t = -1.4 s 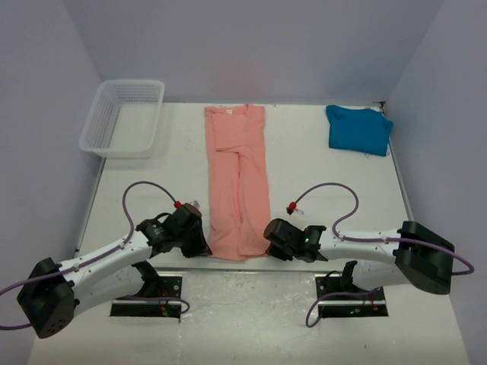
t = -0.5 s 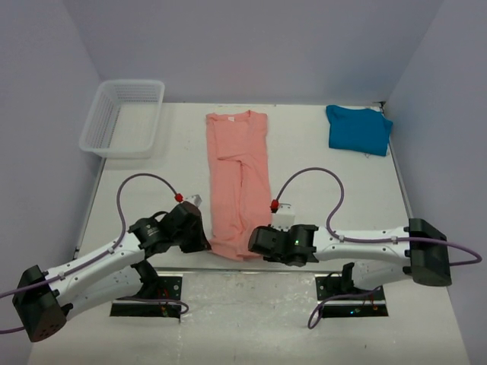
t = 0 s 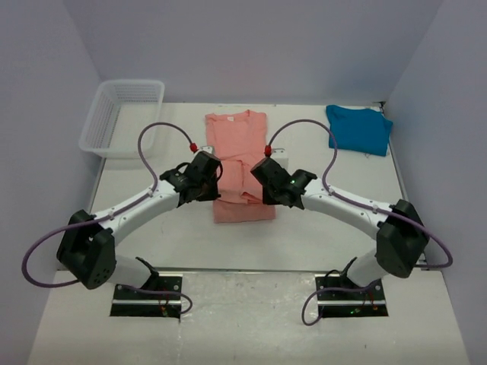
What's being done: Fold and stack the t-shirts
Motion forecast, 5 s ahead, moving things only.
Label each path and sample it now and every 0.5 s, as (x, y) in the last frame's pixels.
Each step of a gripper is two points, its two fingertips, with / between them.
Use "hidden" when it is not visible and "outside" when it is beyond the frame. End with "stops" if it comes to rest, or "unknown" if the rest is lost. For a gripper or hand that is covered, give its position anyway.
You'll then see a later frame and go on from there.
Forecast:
pink t-shirt: (240, 167) (240, 162) (239, 157) stops
robot's left gripper: (215, 194)/(215, 194) (214, 183)/(214, 183) (216, 165)/(218, 165) (199, 146)/(221, 144) (242, 169)/(242, 169) (247, 172)/(247, 172) (249, 164)/(249, 164) (244, 155)/(244, 155) (243, 152)/(243, 152) (237, 120)/(237, 120) (237, 165)/(237, 165)
robot's right gripper: (270, 197)/(270, 197) (264, 186)/(264, 186) (259, 170)/(260, 170) (257, 148)/(281, 143) (262, 181)/(262, 181) (257, 183)/(257, 183) (254, 195)/(254, 195) (253, 196)/(253, 196) (255, 195)/(255, 195) (251, 162)/(252, 162) (256, 164)/(256, 164)

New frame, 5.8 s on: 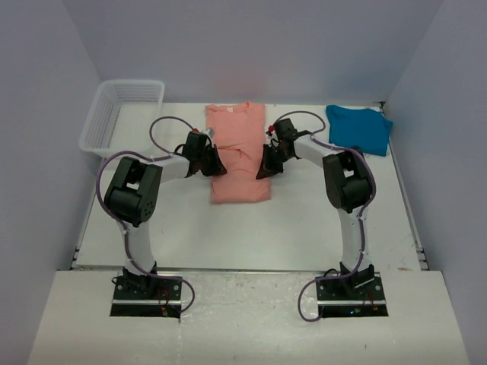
pink t-shirt: (238, 154) (233, 163) (237, 179) (228, 195) (228, 200) stops
robot's left gripper: (225, 172)/(225, 172) (219, 183)/(219, 183) (220, 196)/(220, 196) (215, 218)/(215, 218) (207, 214)/(212, 213) (204, 221)/(220, 220) (200, 244)/(218, 242) (202, 252)/(220, 249) (196, 257)/(215, 253) (200, 260)/(219, 255) (205, 260)/(217, 256)
robot's right gripper: (258, 178)/(258, 178) (260, 192)/(260, 192) (255, 217)/(255, 217) (258, 228)/(258, 228) (260, 232)/(261, 232) (260, 238)/(281, 235) (252, 240)/(271, 239) (252, 242)/(267, 244) (252, 246)/(262, 247) (253, 248)/(262, 249) (250, 250)/(258, 251)

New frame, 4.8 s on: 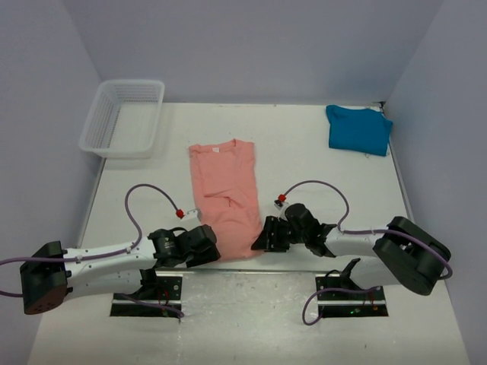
pink t-shirt: (226, 202) (226, 202) (226, 203) (226, 203) (226, 203) (227, 204) (227, 204) (227, 204) (230, 202) (235, 199) (236, 197)
robot's left gripper: (204, 259)/(219, 255) (204, 260)/(218, 256) (200, 260)/(216, 256) (186, 237)/(202, 231) (185, 234)/(202, 228) (183, 225)/(200, 220) (191, 214)/(200, 212) (219, 208)/(219, 208) (235, 226)/(235, 226) (252, 213)/(252, 213) (254, 207)/(254, 207)
robot's right gripper: (252, 248)/(260, 250) (248, 251)/(255, 253) (248, 253)/(255, 254) (247, 253)/(255, 254) (250, 248)/(265, 249) (247, 195)/(249, 195) (235, 191)/(235, 191) (237, 198)/(237, 198) (238, 197)/(238, 197) (252, 199)/(252, 199) (255, 203)/(255, 203)

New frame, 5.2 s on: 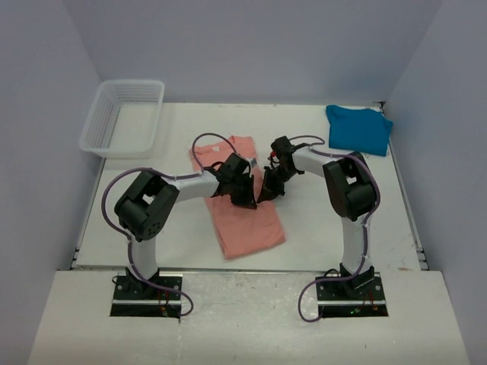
pink t-shirt: (237, 197) (239, 191) (243, 187) (246, 186) (244, 183) (242, 179) stops
robot's left gripper: (255, 206)/(255, 206) (256, 200)/(256, 200) (258, 199)/(258, 199) (259, 199)/(259, 199) (254, 192)/(256, 192) (247, 173)/(259, 175) (212, 210)/(230, 212) (203, 216)/(222, 217) (200, 221)/(219, 221) stops
robot's right gripper: (258, 204)/(258, 204) (260, 205)/(260, 205) (261, 205)/(261, 205) (262, 206)/(262, 206) (262, 191)/(263, 191) (260, 165)/(271, 164) (271, 225)/(286, 226) (264, 229)/(278, 232) (258, 223)/(271, 228) (257, 224)/(265, 227) (258, 227)/(263, 229)

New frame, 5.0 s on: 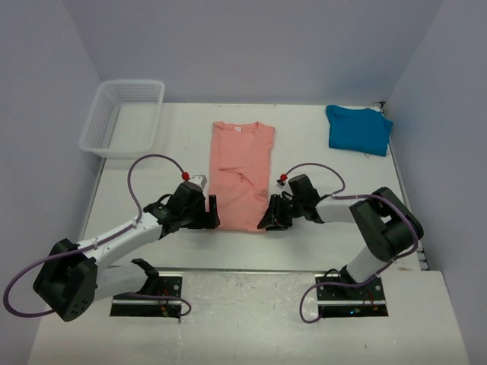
pink t-shirt: (240, 178) (240, 179) (240, 179) (240, 179) (239, 182) (241, 190) (242, 193) (243, 184) (242, 170) (243, 166) (243, 165)
robot's left gripper: (198, 222)/(218, 222) (201, 226)/(220, 225) (208, 227)/(210, 226) (206, 226)/(206, 226) (203, 229)/(203, 229) (210, 236)/(210, 236) (212, 244)/(212, 244) (213, 228)/(213, 228) (211, 160)/(211, 160) (220, 148)/(221, 148) (206, 121)/(225, 121)
robot's right gripper: (258, 227)/(263, 229) (261, 229)/(262, 229) (261, 229)/(262, 229) (262, 229)/(262, 229) (262, 230)/(263, 230) (266, 238)/(266, 238) (271, 243)/(272, 243) (272, 235)/(272, 235) (264, 162)/(264, 162) (257, 151)/(269, 152) (266, 140)/(285, 139)

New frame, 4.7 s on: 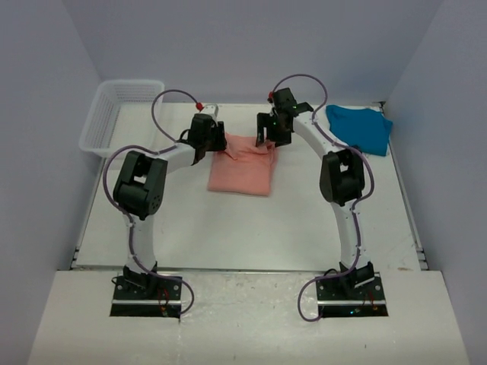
pink t-shirt: (243, 165) (243, 165) (243, 165) (243, 165) (243, 165) (243, 165) (243, 165) (243, 164) (242, 166) (241, 169) (242, 182)
robot's left gripper: (215, 142)/(226, 142) (223, 125)/(223, 125) (232, 146)/(232, 146) (221, 142)/(221, 142) (215, 145)/(217, 145) (211, 145)/(220, 144) (218, 142)/(226, 141) (226, 140)/(226, 140) (221, 132)/(221, 132) (215, 149)/(215, 149) (210, 217)/(210, 217)
robot's right gripper: (257, 145)/(275, 146) (274, 143)/(279, 143) (259, 152)/(270, 152) (258, 147)/(270, 147) (261, 145)/(271, 145) (264, 146)/(265, 146) (265, 146)/(265, 146) (265, 144)/(265, 144) (266, 140)/(266, 140) (264, 168)/(264, 168) (271, 224)/(271, 224)

